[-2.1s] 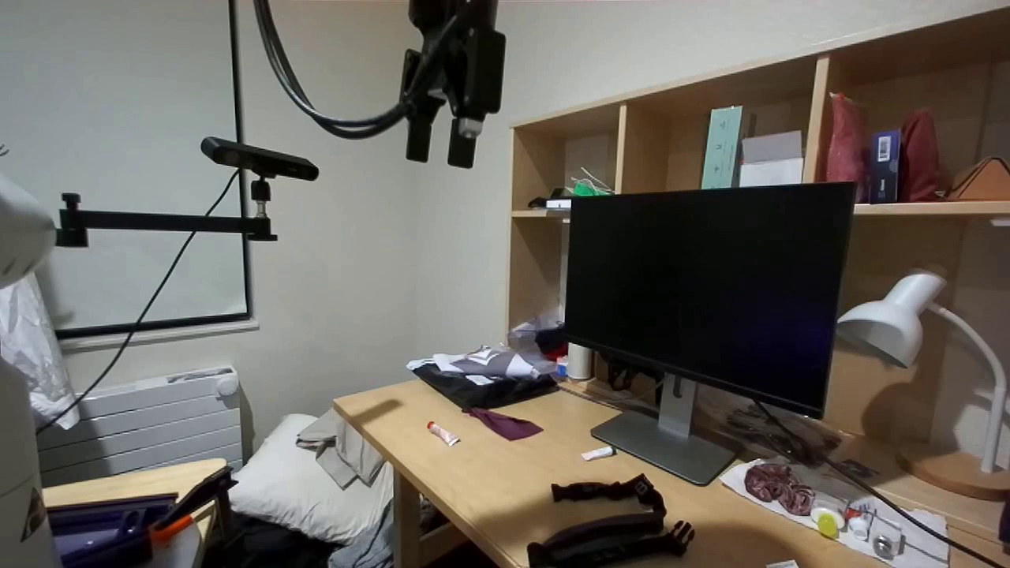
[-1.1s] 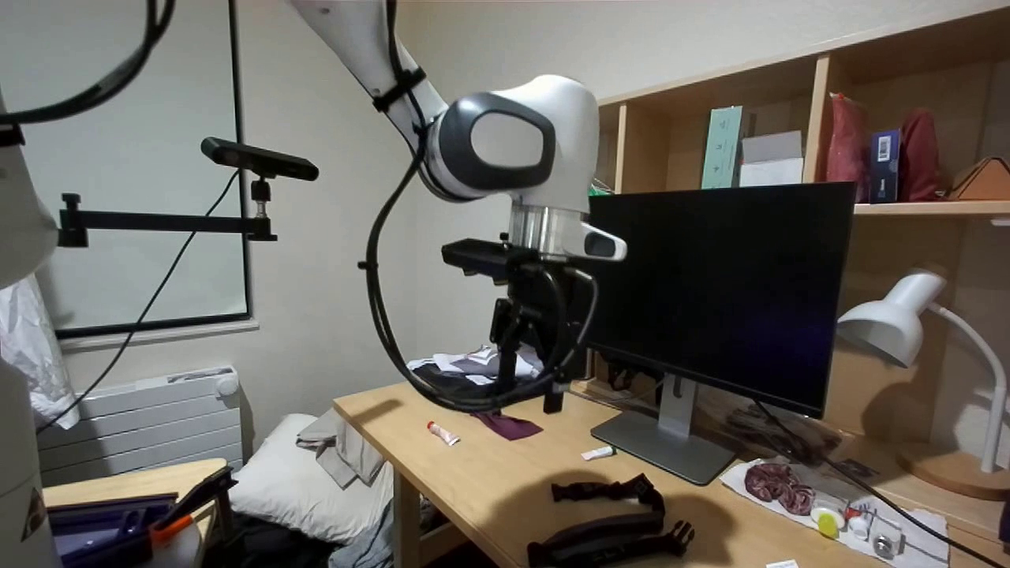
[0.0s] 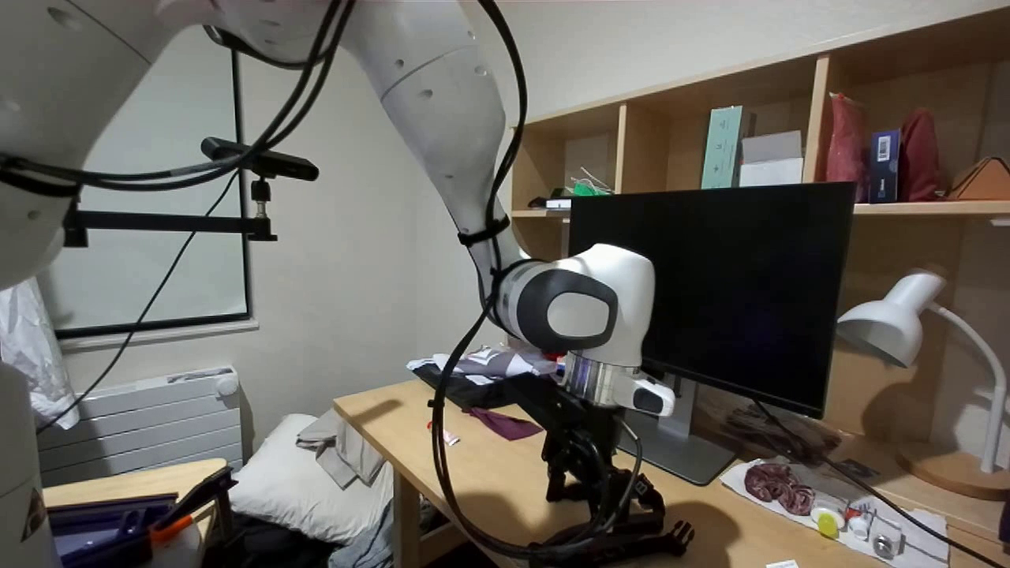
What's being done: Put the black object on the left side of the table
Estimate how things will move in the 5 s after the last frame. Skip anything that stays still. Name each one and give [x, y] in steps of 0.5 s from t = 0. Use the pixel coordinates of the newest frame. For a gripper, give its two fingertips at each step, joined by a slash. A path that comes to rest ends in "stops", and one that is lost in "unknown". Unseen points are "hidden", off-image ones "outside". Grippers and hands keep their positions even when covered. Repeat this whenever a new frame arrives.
black buckle strap: [611, 529] [611, 529] [611, 529] [611, 529] [611, 529] [611, 529] [611, 529] [612, 529] [601, 515] [588, 480] [551, 423]
gripper: [592, 547]/[555, 503] [615, 518]/[582, 480] [620, 512]/[587, 476] [628, 522]/[595, 484] [631, 534]/[598, 495] [634, 545]/[608, 513] [633, 542]/[623, 530] [631, 540]/[628, 536] [618, 517]/[615, 513] [618, 447]/[616, 445] [589, 363]/[587, 361]

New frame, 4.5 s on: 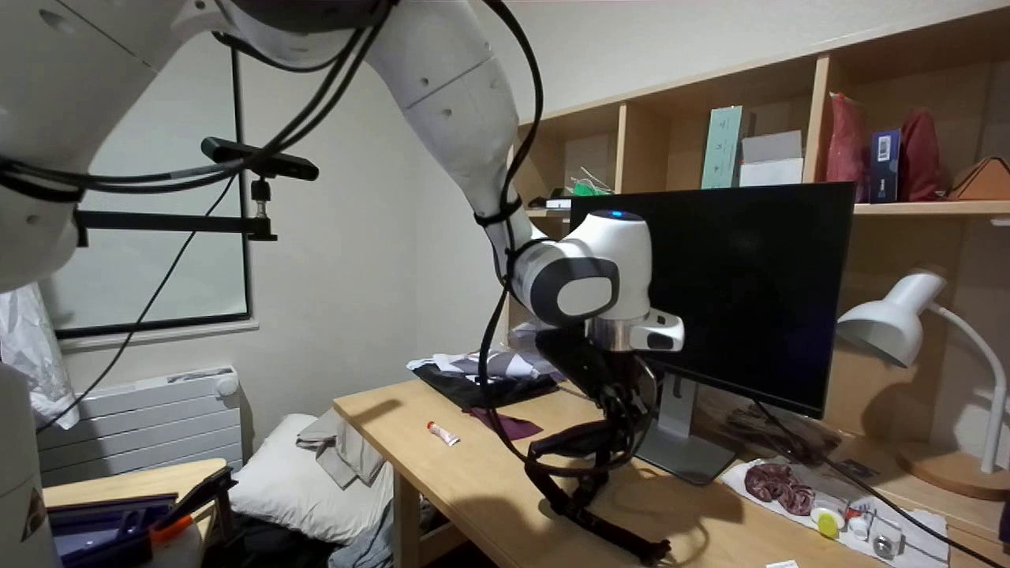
black buckle strap: [587, 476] [548, 418] [513, 347] [514, 342] [514, 338] [488, 340] [464, 357] [459, 388] [445, 413] [440, 419] [437, 425]
gripper: [618, 442]/[615, 439] [587, 357]/[584, 355] [548, 294]/[545, 293] [529, 283]/[527, 282] [530, 283]/[527, 282] [495, 279]/[493, 278] [483, 304]/[480, 304] [482, 343]/[479, 343] [462, 368]/[459, 369] [457, 373]/[453, 374] [438, 379]/[434, 381]

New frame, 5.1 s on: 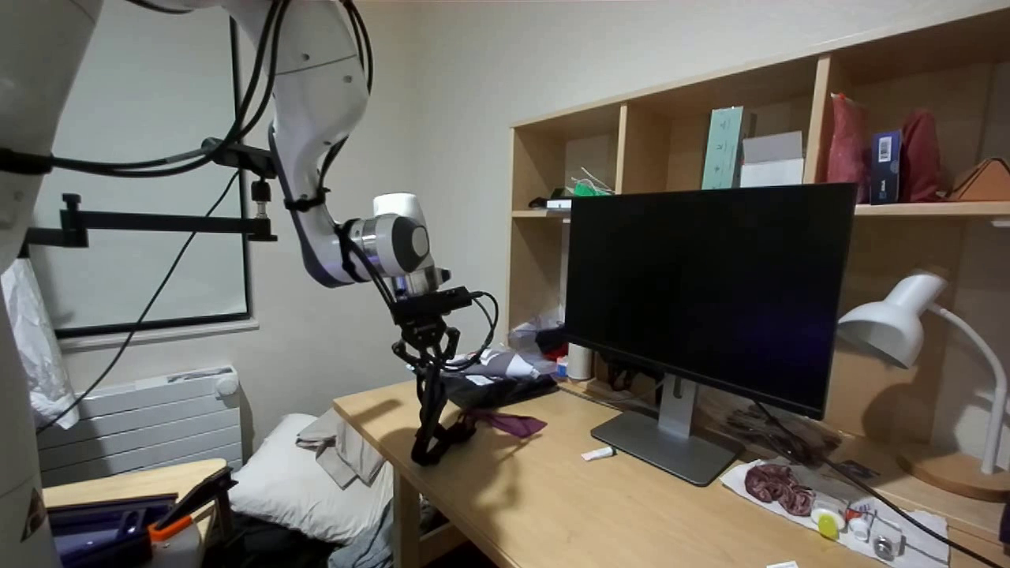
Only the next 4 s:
black buckle strap: [437, 426] [434, 432] [429, 441] [429, 444] [426, 450] [408, 475] [410, 489] hidden hidden
gripper: [438, 380]/[434, 381] [438, 382]/[434, 383] [410, 420]/[406, 421] [416, 423]/[408, 427] [434, 399]/[408, 412] [432, 372]/[395, 382] [471, 343]/[431, 348] [496, 339]/[455, 339] [531, 347]/[489, 344]

